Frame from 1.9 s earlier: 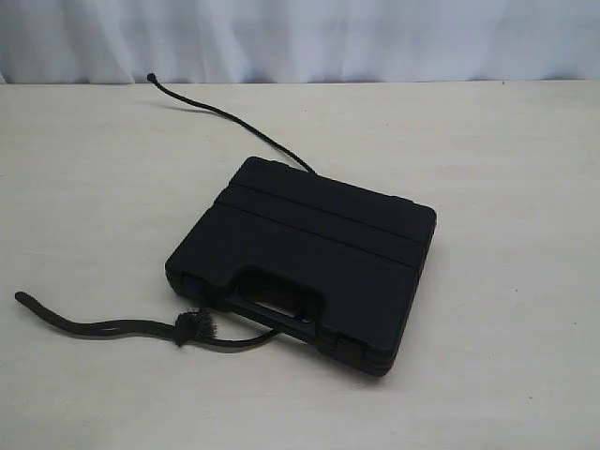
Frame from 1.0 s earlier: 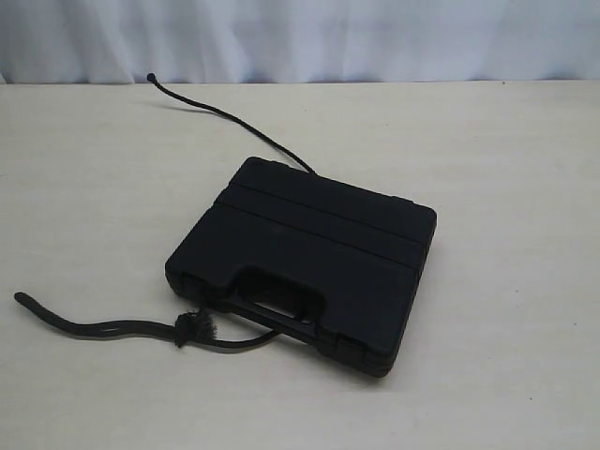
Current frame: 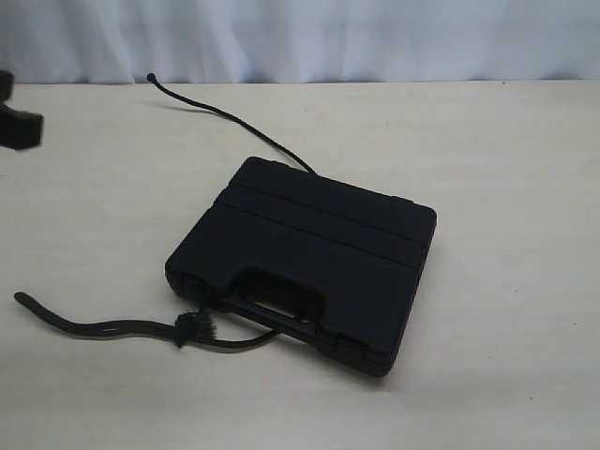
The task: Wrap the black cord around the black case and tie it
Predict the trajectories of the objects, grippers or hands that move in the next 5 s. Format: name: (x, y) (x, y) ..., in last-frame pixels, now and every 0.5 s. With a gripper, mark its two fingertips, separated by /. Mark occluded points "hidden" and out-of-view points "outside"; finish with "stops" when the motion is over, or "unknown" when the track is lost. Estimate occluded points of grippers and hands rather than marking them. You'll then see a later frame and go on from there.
black plastic case: (303, 262) (303, 262) (303, 262) (303, 262) (303, 262) (303, 262) (294, 267) (279, 277) (252, 267) (232, 252) (223, 248)
black cord: (195, 264) (195, 264) (195, 264) (195, 264) (195, 264) (195, 264) (193, 272) (188, 287) (182, 285) (177, 285) (176, 284)
robot's left gripper: (2, 82)/(2, 82) (174, 232)/(177, 244) (235, 189)/(259, 237) (247, 268)/(244, 315) (280, 289)/(267, 333) (296, 319)/(288, 341) (281, 317)/(272, 334) (255, 315)/(243, 334) (223, 305)/(212, 323) (213, 274)/(201, 294) (203, 266)/(193, 287)
robot's right gripper: outside outside outside outside (594, 77)/(598, 79) (594, 77)/(598, 79) (589, 80)/(593, 81) (437, 175)/(454, 155) (390, 247)/(435, 151) (362, 272)/(398, 173) (328, 319)/(339, 224)

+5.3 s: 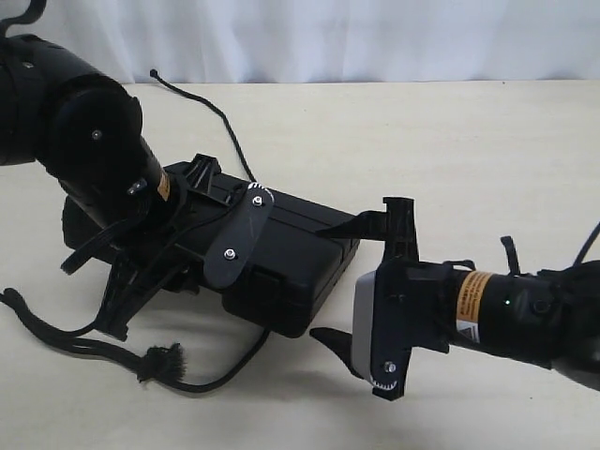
black plastic case: (217, 246) (215, 246) (215, 243) (217, 228) (232, 209) (256, 186) (267, 176) stops
black cord: (175, 284) (175, 284) (175, 284) (176, 284) (178, 285) (187, 276) (194, 270) (194, 270) (196, 268) (206, 262) (213, 258)
robot's left gripper: (203, 266)/(192, 287) (225, 274)/(218, 296) (236, 260)/(230, 296) (197, 185)/(217, 229) (85, 136)/(132, 172) (70, 305)/(118, 326) (73, 349)/(127, 338) (109, 351)/(144, 308) (119, 365)/(151, 323) (134, 316)/(177, 299) (120, 315)/(167, 302)
robot's right gripper: (312, 324)/(320, 233) (300, 302)/(312, 230) (297, 297)/(311, 230) (294, 283)/(311, 221) (312, 263)/(338, 208) (324, 258)/(355, 207) (341, 250)/(376, 204) stops

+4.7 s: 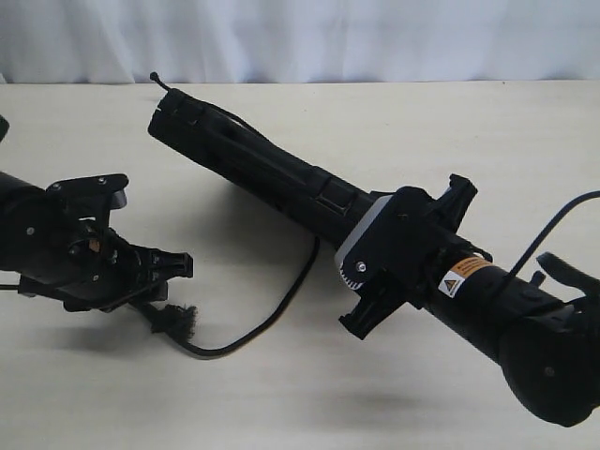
black plastic case: (269, 175) (269, 175) (271, 171) (272, 171) (290, 159) (307, 150) stops
black cord: (212, 259) (214, 257) (215, 255) (215, 252) (201, 217) (193, 192) (202, 186) (215, 192) (228, 198) (237, 205) (237, 213)
robot's left gripper: (123, 301)/(168, 294) (119, 327)/(164, 304) (130, 320)/(170, 293) (155, 299)/(157, 298) (100, 245)/(102, 246) (80, 222)/(81, 224) (106, 187)/(106, 189) (150, 196)/(151, 198) (174, 194)/(175, 197) (207, 198)/(207, 200) (183, 229)/(184, 232)
robot's right gripper: (341, 250)/(377, 204) (340, 249)/(377, 205) (340, 248)/(378, 205) (340, 248)/(378, 205) (339, 234)/(385, 199) (341, 223)/(391, 198) (342, 222)/(392, 198) (342, 221)/(392, 197) (342, 224)/(392, 200) (340, 229)/(389, 204) (340, 230)/(389, 204)

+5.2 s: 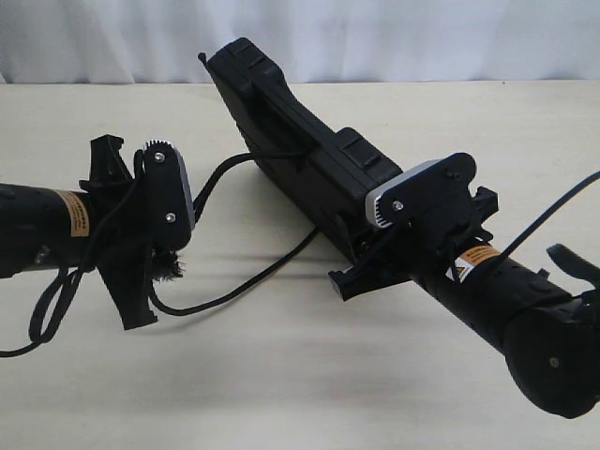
black plastic case: (304, 150) (304, 150) (304, 150) (304, 150) (304, 150) (304, 150) (304, 150) (304, 150) (304, 150) (301, 155) (295, 166)
black cord: (234, 216) (247, 214) (257, 211) (251, 194) (227, 201) (225, 197) (234, 195) (248, 199) (268, 194) (272, 193) (262, 188)
robot's left gripper: (183, 231)/(183, 233) (209, 222)/(210, 224) (248, 242)/(247, 244) (245, 194)/(245, 197) (166, 214)/(166, 216) (155, 163)/(155, 166) (178, 218)/(178, 220) (199, 195)/(199, 197) (237, 229)/(236, 231) (268, 190)/(267, 192) (259, 172)/(259, 174)
robot's right gripper: (340, 230)/(389, 204) (339, 231)/(388, 205) (339, 231)/(388, 205) (339, 232)/(388, 205) (339, 232)/(388, 205) (339, 232)/(388, 205) (339, 232)/(388, 205) (339, 231)/(388, 205) (339, 231)/(388, 205) (337, 236)/(385, 208) (335, 247)/(382, 214)

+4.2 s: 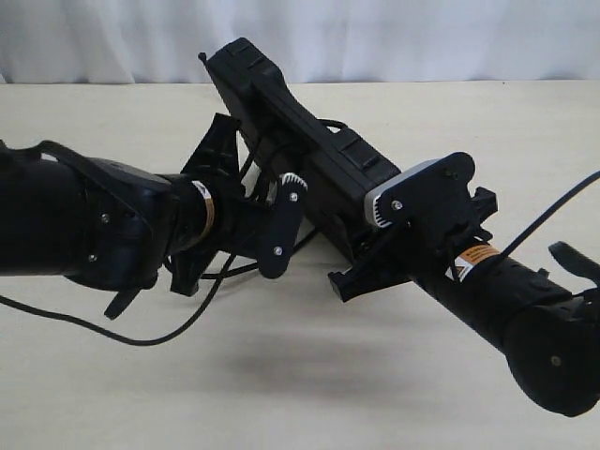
black plastic case: (304, 150) (298, 160) (293, 171) (288, 179) (287, 181) (288, 180) (289, 179) (289, 179) (288, 181) (271, 212) (258, 239)
black cord: (277, 195) (267, 191) (258, 186) (249, 182) (246, 181) (248, 182) (249, 180) (249, 180) (248, 181) (246, 187) (251, 176)
robot's left gripper: (233, 203)/(232, 205) (273, 178)/(273, 180) (248, 170)/(248, 172) (209, 154)/(210, 156) (214, 159)/(215, 161) (217, 162)/(217, 164) (235, 165)/(236, 168) (235, 166)/(236, 168) (232, 167)/(233, 171) (193, 108)/(214, 167) (187, 172)/(222, 214)
robot's right gripper: (339, 232)/(387, 206) (337, 241)/(383, 210) (338, 328)/(397, 279) (349, 253)/(423, 218) (339, 141)/(398, 147) (301, 141)/(327, 175) (307, 123)/(308, 126) (314, 102)/(323, 136) (277, 123)/(280, 129) (277, 125)/(278, 128) (274, 128)/(275, 131)

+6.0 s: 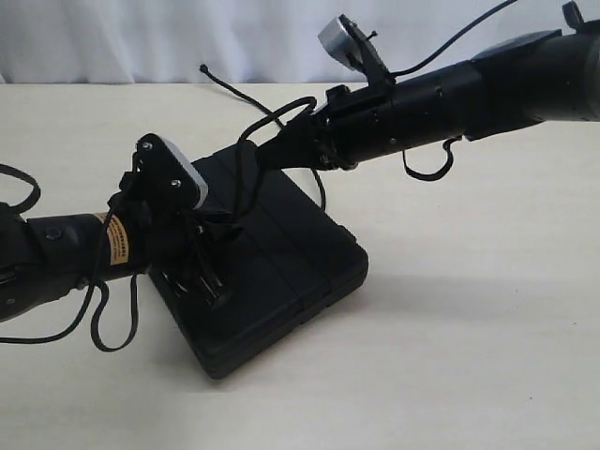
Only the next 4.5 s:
black cord: (253, 167) (247, 157) (246, 152) (243, 150) (240, 149) (237, 150) (251, 161) (269, 168) stops
robot's left gripper: (229, 223)/(238, 233) (210, 192)/(215, 197) (212, 188)/(217, 193) (203, 184)/(208, 188) (193, 180)/(199, 184) (182, 176)/(187, 180) (165, 174)/(171, 177) (171, 182)/(177, 186) (177, 186)/(182, 190) (177, 186)/(182, 190)
robot's right gripper: (259, 159)/(262, 159) (269, 141)/(298, 140) (352, 107)/(389, 96) (301, 137)/(325, 127) (292, 147)/(299, 144) (316, 145)/(318, 144) (364, 163)/(366, 162) (401, 214)/(412, 210) (379, 133)/(401, 126) (340, 150)/(365, 141)

